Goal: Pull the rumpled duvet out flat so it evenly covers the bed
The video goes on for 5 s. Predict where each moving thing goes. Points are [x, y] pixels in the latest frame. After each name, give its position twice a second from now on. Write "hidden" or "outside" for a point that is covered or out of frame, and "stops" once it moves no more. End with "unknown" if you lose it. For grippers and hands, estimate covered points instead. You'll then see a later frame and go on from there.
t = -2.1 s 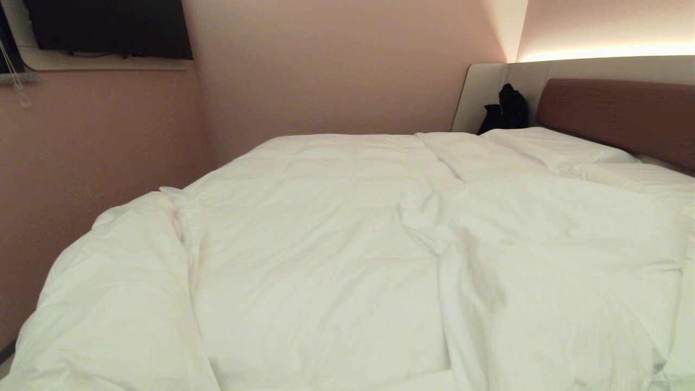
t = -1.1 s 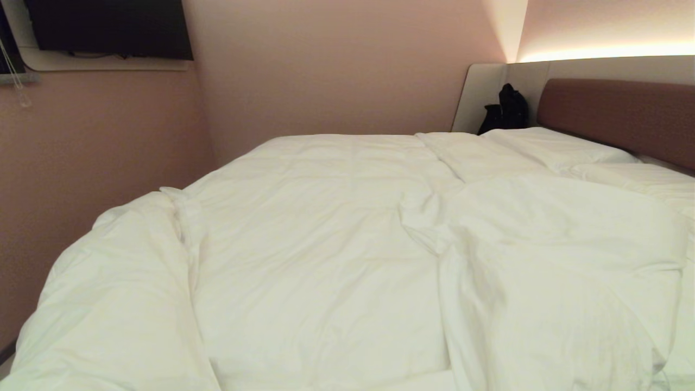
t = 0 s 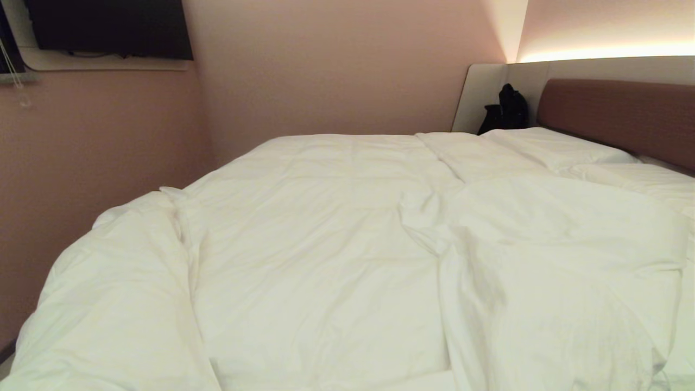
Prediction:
white duvet: [358, 266] [358, 266] [358, 266] [358, 266] [358, 266] [357, 266] [354, 266] [350, 265] [352, 264] [371, 264] [402, 264]

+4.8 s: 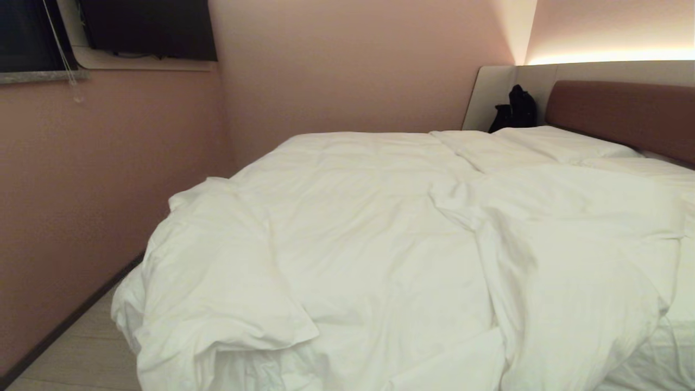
white duvet: [389, 264] [420, 264] [439, 264] stops
robot's left gripper: outside outside outside outside outside outside outside outside [143, 281] [251, 281] [277, 308]

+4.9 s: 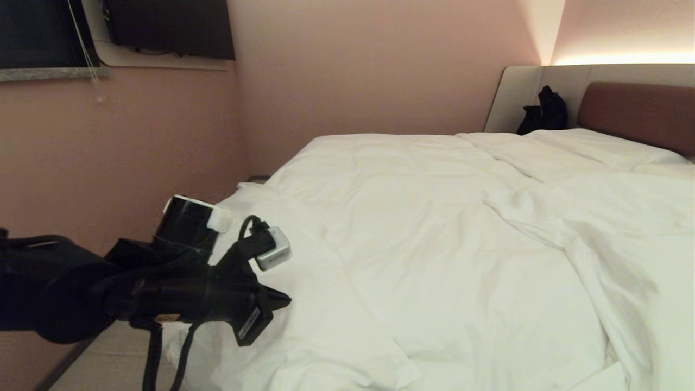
robot's left gripper: [273, 304] [299, 323] [317, 328] [329, 340] [337, 344] [335, 353] [331, 357] [316, 357] [231, 363] [149, 371] outside

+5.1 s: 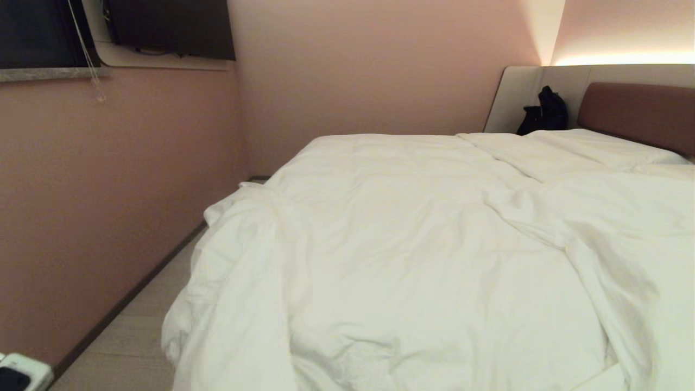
robot's left gripper: outside outside [53, 359] [162, 317] [234, 293] [248, 303] [270, 316] [283, 325] [266, 334] [254, 338] [250, 338]

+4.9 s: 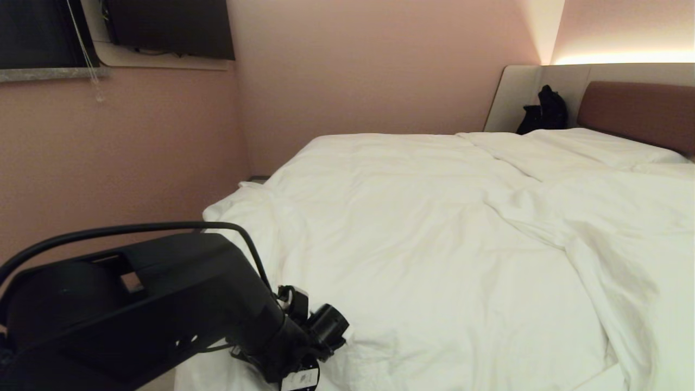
white duvet: [432, 267] [431, 267] [428, 267] [425, 267] [424, 267] [413, 268] [409, 269] [404, 270] stops
robot's left gripper: [250, 339] [244, 339] [212, 340] [200, 340] [197, 343] [124, 343] [66, 359] [45, 390] outside [5, 382] outside

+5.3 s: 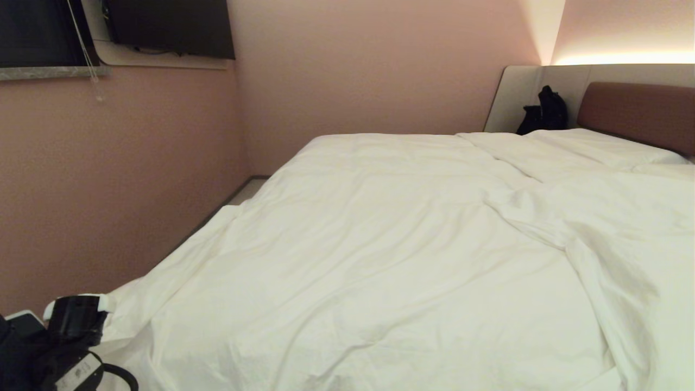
white duvet: [401, 272] [398, 272] [405, 273] [411, 272] [417, 271] stops
robot's left gripper: [23, 390] outside outside outside outside outside outside outside outside stops

